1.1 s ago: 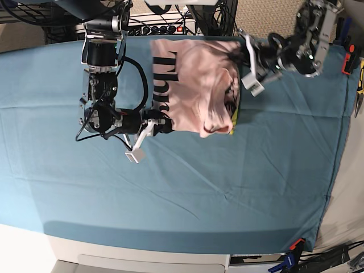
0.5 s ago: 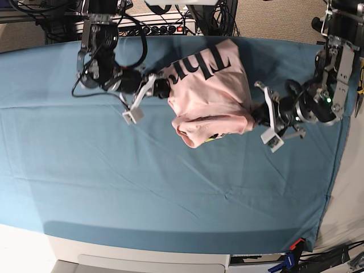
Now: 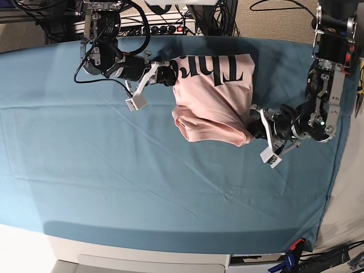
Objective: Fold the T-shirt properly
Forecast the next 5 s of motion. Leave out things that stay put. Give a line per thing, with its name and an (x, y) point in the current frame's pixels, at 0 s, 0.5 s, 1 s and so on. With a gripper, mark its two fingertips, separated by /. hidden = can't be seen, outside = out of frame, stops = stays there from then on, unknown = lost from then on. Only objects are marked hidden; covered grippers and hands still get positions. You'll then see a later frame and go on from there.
pink T-shirt with black lettering: (214, 98) (221, 100) (221, 101) (222, 103) stops
robot's left gripper: (253, 136)/(251, 135) (255, 138)/(254, 137) (276, 150)/(264, 142) (290, 160)/(278, 152) (247, 129)/(246, 128) (219, 88)/(219, 88) (221, 81)/(221, 81) (228, 83)/(227, 82) (286, 116)/(285, 116) (325, 79)/(325, 79) (308, 25)/(308, 25)
robot's right gripper: (180, 71)/(178, 72) (191, 72)/(189, 73) (188, 83)/(180, 87) (171, 117)/(160, 122) (196, 112)/(196, 112) (220, 119)/(220, 119) (214, 129)/(214, 129) (211, 133)/(211, 133) (193, 130)/(193, 130) (144, 69)/(144, 69) (87, 27)/(87, 27)

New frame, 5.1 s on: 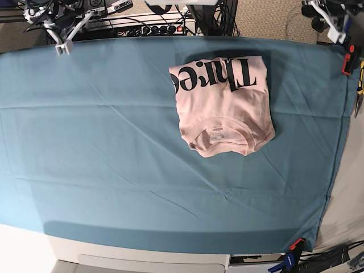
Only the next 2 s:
robot's left gripper: (306, 17)/(306, 17) outside (258, 5)/(258, 4) (243, 2)/(243, 2) (243, 5)/(243, 5)
robot's right gripper: (89, 23)/(89, 23) (113, 13)/(113, 12) (120, 16)/(120, 16) (134, 5)/(133, 5) (132, 6)/(132, 6)

